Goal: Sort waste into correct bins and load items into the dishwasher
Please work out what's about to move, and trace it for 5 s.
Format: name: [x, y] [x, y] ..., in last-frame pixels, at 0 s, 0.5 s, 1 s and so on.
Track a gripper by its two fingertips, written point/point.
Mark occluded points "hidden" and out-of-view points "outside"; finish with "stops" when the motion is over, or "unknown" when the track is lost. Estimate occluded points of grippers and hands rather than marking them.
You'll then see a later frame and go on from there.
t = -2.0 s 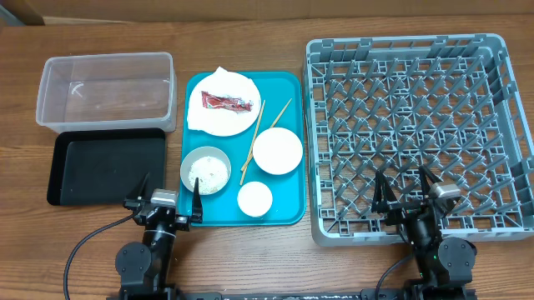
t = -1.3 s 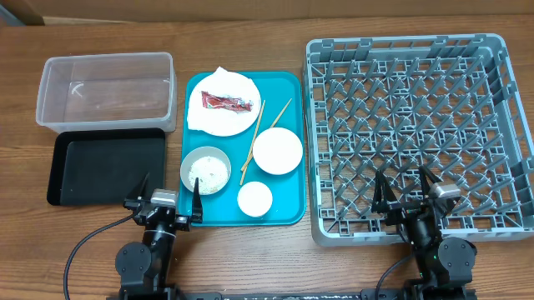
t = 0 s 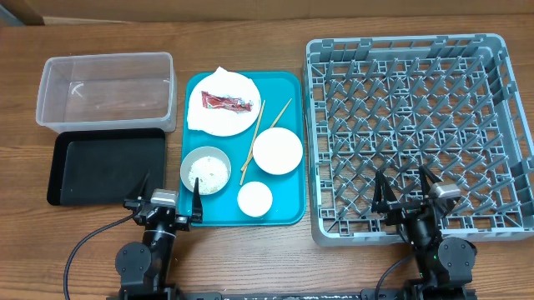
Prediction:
red wrapper: [226, 103] [226, 103] [226, 103] [226, 103] [226, 103] [226, 103] [225, 103] [215, 102] [180, 101] [145, 100] [116, 99]
white paper napkin: [220, 103] [220, 103] [220, 103] [220, 103] [220, 103] [220, 103] [220, 104] [216, 108] [188, 104] [160, 100] [137, 97]
robot's left gripper: [150, 174]/[195, 180] [150, 174]/[195, 180] [149, 171]/[195, 177] [142, 154]/[193, 165] [174, 58]/[220, 80] [213, 64]/[239, 89] [213, 92]/[233, 116] [225, 110]/[225, 110] [219, 71]/[220, 71] [140, 67]/[141, 67] [113, 80]/[150, 68]
robot's right gripper: [379, 171]/[419, 166] [379, 171]/[419, 166] [380, 170]/[421, 162] [392, 158]/[440, 145] [388, 83]/[437, 78] [365, 87]/[405, 87] [364, 90]/[405, 90] [367, 89]/[408, 90] stops

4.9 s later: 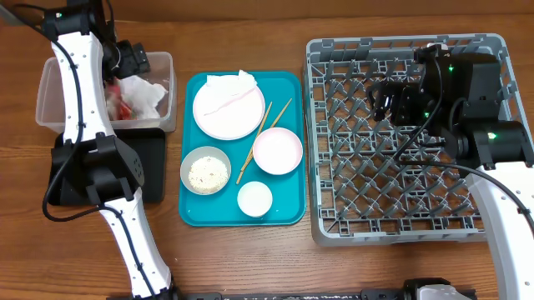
red wrapper: [117, 99] [111, 101] [106, 102] [101, 103] [101, 103] [101, 103] [98, 104] stops
white paper napkin: [229, 92] [229, 92] [228, 92] [226, 92] [220, 87] [162, 96] [135, 100] stops
robot's left gripper: [108, 85]/[146, 71] [183, 48]/[214, 61] [222, 57]/[244, 79] [231, 87]/[245, 101] [233, 90]/[234, 90] [124, 63]/[132, 64] [114, 77]/[152, 72] [108, 42]/[160, 42] [201, 124]/[243, 124] [218, 160]/[240, 159] [229, 167]/[229, 167]
robot's right gripper: [367, 91]/[409, 92] [367, 93]/[409, 94] [366, 96]/[407, 97] [366, 96]/[406, 97] [366, 97]/[406, 98] [366, 97]/[406, 98] [366, 97]/[406, 98] [363, 104]/[403, 105] stops

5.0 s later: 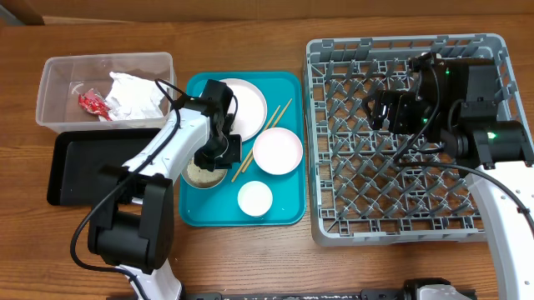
grey bowl: [204, 165] [207, 147] [170, 147] [145, 151] [142, 150] [128, 137] [125, 143] [125, 128] [197, 119] [208, 160] [204, 171]
white rice: [206, 170] [208, 150] [169, 152] [140, 159] [132, 171] [132, 171] [125, 175] [118, 173] [115, 172] stops
robot's left gripper: [229, 167]/[229, 167] [230, 148]/[230, 148] [202, 143]/[202, 143] [159, 154]/[160, 154] [144, 143]/[144, 143] [121, 133]/[120, 133] [113, 136]/[113, 136] [119, 119]/[119, 119] [226, 128]/[226, 128] [230, 166]/[230, 166] [225, 150]/[248, 156]

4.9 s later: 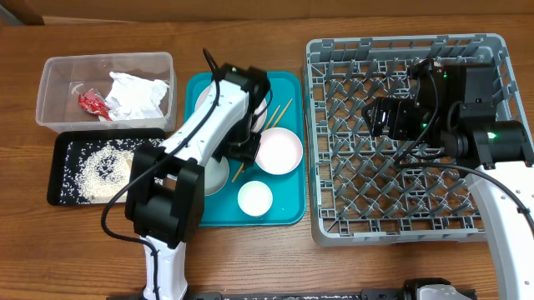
white cup: [255, 199] [255, 199] [255, 199] [259, 199] [262, 199] [266, 167] [269, 127] [272, 116] [275, 111] [289, 119] [318, 144]
robot's left gripper: [220, 162]/[243, 168] [238, 148]/[259, 153] [229, 168]/[251, 173] [238, 195]/[243, 196] [247, 196]/[247, 196] [248, 147]/[248, 147] [252, 125]/[252, 125] [254, 120]/[254, 120] [252, 120]/[254, 116] [206, 126]/[232, 124] [185, 125]/[218, 125]
robot's right gripper: [363, 112]/[403, 114] [363, 112]/[403, 114] [363, 111]/[403, 113] [363, 111]/[403, 113] [363, 112]/[403, 114] [341, 103]/[371, 100] [289, 117]/[299, 103] [272, 127]/[276, 109] [273, 124]/[276, 110] [309, 105]/[327, 106] [356, 87]/[383, 92]

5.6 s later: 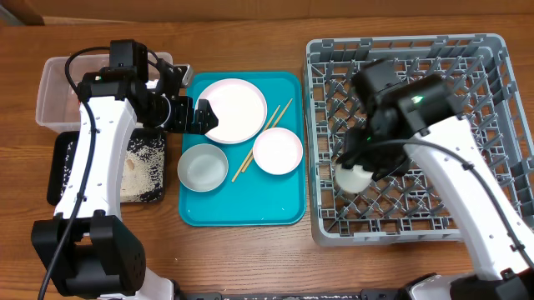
white cup: [354, 175] [347, 199] [340, 216] [340, 216] [340, 216] [340, 216] [337, 215] stops
pink bowl: [278, 151] [278, 151] [278, 151] [278, 151] [278, 151] [278, 151] [273, 148] [262, 154] [256, 148] [324, 66] [368, 38]
robot's left gripper: [182, 122]/[216, 123] [182, 122]/[217, 123] [182, 122]/[216, 123] [176, 122]/[212, 121] [173, 122]/[210, 121] [173, 119]/[210, 118] stops
robot's right gripper: [347, 167]/[376, 171] [335, 200]/[363, 203] [319, 185]/[358, 190] [281, 130]/[310, 142] [278, 162]/[297, 173] [285, 167]/[294, 172] [285, 166]/[289, 169] [285, 167]/[285, 167] [285, 148]/[285, 148] [368, 59]/[368, 59] [396, 36]/[396, 36]

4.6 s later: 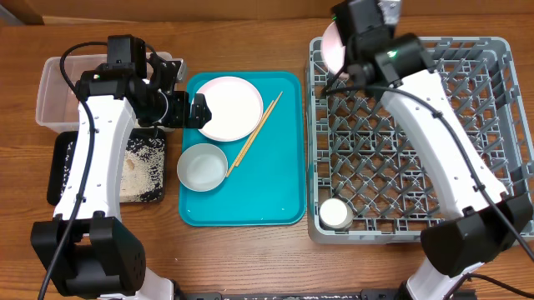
pink bowl: [337, 50] [376, 35] [361, 57] hidden hidden [338, 85] hidden [338, 85] [338, 85] [331, 86] [331, 86]
robot's left gripper: [173, 117]/[210, 117] [173, 117]/[210, 117] [173, 117]/[210, 117] [173, 117]/[210, 116] [173, 117]/[210, 116] [173, 117]/[210, 116] [167, 116]/[205, 113] [106, 82]/[153, 74] stops
robot's right gripper: [383, 50]/[383, 50] [386, 43]/[386, 43] [372, 57]/[372, 57] [333, 84]/[361, 70] [303, 65]/[347, 56] [271, 80]/[313, 89] [256, 108]/[296, 115] [226, 150]/[255, 149] [223, 167]/[239, 166] [229, 170]/[234, 170] [237, 172]/[237, 172]

